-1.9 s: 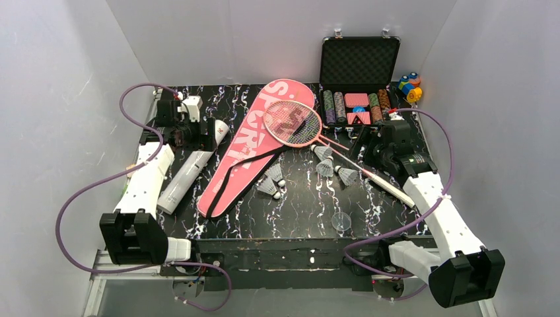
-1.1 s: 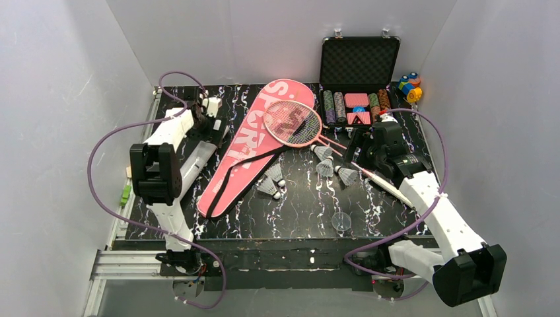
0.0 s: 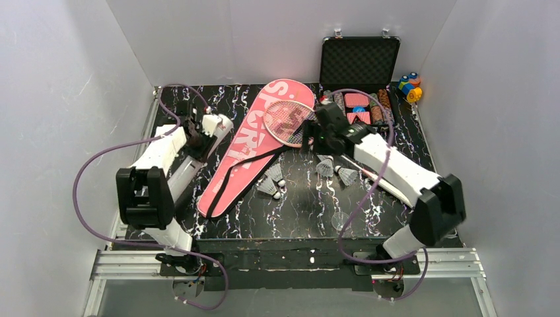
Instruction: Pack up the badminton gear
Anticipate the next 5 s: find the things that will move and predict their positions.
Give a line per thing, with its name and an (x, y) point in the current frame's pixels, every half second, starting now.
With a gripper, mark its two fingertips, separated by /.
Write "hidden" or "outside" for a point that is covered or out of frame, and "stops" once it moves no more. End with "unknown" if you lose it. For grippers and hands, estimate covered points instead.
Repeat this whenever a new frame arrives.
white shuttlecock tube: (193, 165) (196, 189) (203, 188) (207, 191) (211, 193) (215, 192) (214, 189) (214, 183) stops
white shuttlecock: (276, 174) (276, 174) (276, 174) (278, 177) (282, 174) (293, 147) (267, 140) (256, 147) (248, 149) stops
white shuttlecock: (269, 187) (269, 187) (269, 187) (267, 196) (265, 207) (269, 217) (272, 221) (272, 221) (272, 221) (272, 221) hidden
robot's left gripper: (198, 158)/(204, 162) (204, 181)/(210, 187) (203, 184)/(208, 193) (208, 187)/(212, 197) (215, 189)/(218, 199) (219, 188)/(223, 197) (219, 182)/(224, 191) (219, 177)/(224, 186) stops
robot's right gripper: (301, 150)/(324, 152) (269, 150)/(289, 150) (272, 161)/(285, 162) (277, 168)/(281, 168) (289, 161)/(289, 161) (300, 132)/(300, 132) (271, 128)/(271, 128) (263, 140)/(264, 140) (258, 148)/(265, 150) (272, 159)/(288, 159) (267, 226)/(287, 212)

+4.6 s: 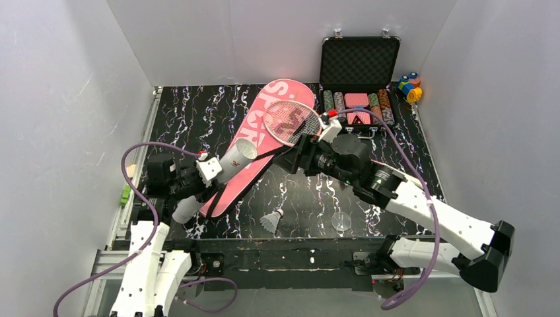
white shuttlecock tube: (214, 182) (213, 182) (212, 182) (212, 185) (212, 190) (213, 194) stops
white shuttlecock: (272, 221) hidden hidden hidden hidden (279, 184) (271, 186) (264, 186) (257, 186) (255, 184) (254, 182)
robot's left gripper: (219, 175)/(224, 184) (216, 175)/(222, 183) (215, 175)/(221, 183) (215, 175)/(221, 183) (217, 180)/(222, 189) (223, 190)/(226, 201) stops
robot's right gripper: (274, 160)/(290, 160) (268, 227)/(287, 212) (268, 228)/(282, 214) (272, 222)/(276, 219) (287, 195)/(287, 195) (291, 179)/(291, 179) (270, 183)/(270, 183) (269, 182)/(269, 182) (263, 182)/(274, 177) (262, 185)/(273, 180) (251, 183)/(262, 178)

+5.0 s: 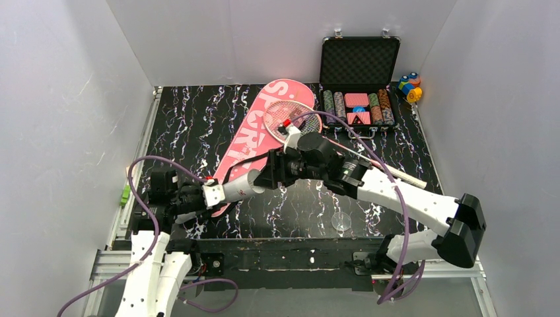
white shuttlecock: hidden hidden hidden hidden (326, 167) (329, 167) (332, 166) (317, 164) (281, 167) (277, 180) (269, 188)
robot's right gripper: (254, 182)/(266, 178) (259, 170)/(275, 166) (305, 160)/(324, 168) (307, 163)/(324, 175) (318, 155)/(333, 167) (327, 157)/(336, 165) (332, 164)/(332, 164) (311, 168)/(311, 168) (282, 173)/(282, 173) (282, 188)/(282, 188) (272, 192)/(272, 192)

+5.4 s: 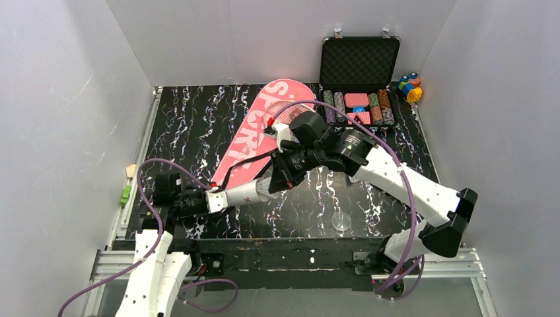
white shuttlecock: hidden hidden hidden hidden hidden hidden hidden (321, 152) (321, 152) (321, 152) (305, 153)
robot's right gripper: (269, 191)/(269, 191) (271, 193)/(271, 193) (256, 194)/(264, 187) (274, 188)/(287, 180) (262, 182)/(278, 177) (259, 186)/(274, 182) (258, 180)/(275, 177) (309, 145)/(323, 151) (322, 145)/(334, 154) (318, 146)/(325, 152) (317, 146)/(317, 146)

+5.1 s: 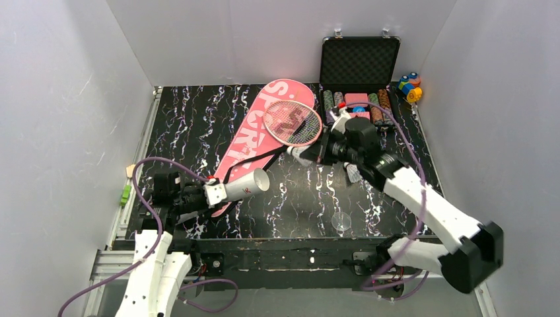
white shuttlecock: (299, 154) (286, 174) (276, 180) (268, 183) (263, 183) (262, 182) (260, 181) hidden hidden hidden hidden
robot's right gripper: (301, 154)/(301, 154) (289, 185)/(289, 185) (276, 183)/(276, 183) (268, 186)/(268, 186) (259, 184)/(266, 181) (269, 184)/(284, 178) (261, 185)/(276, 181) (250, 185)/(266, 181) (308, 150)/(324, 152) (351, 173)/(365, 186) (350, 170)/(359, 180)

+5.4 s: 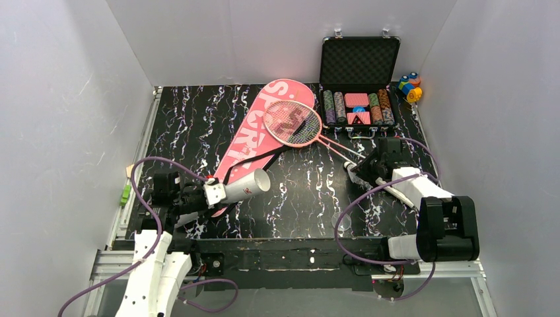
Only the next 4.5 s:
white shuttlecock: (353, 173) (328, 167) (296, 173) (284, 176) (272, 179) (266, 180) (264, 180) (264, 180) (261, 180) hidden
robot's right gripper: (353, 169)/(355, 172) (326, 165)/(326, 165) (298, 176)/(298, 176) (277, 177)/(277, 177) (270, 185)/(270, 185) (259, 184)/(264, 181) (279, 176)/(290, 172) (270, 179)/(281, 177) (262, 184)/(273, 183) (252, 186)/(263, 185)

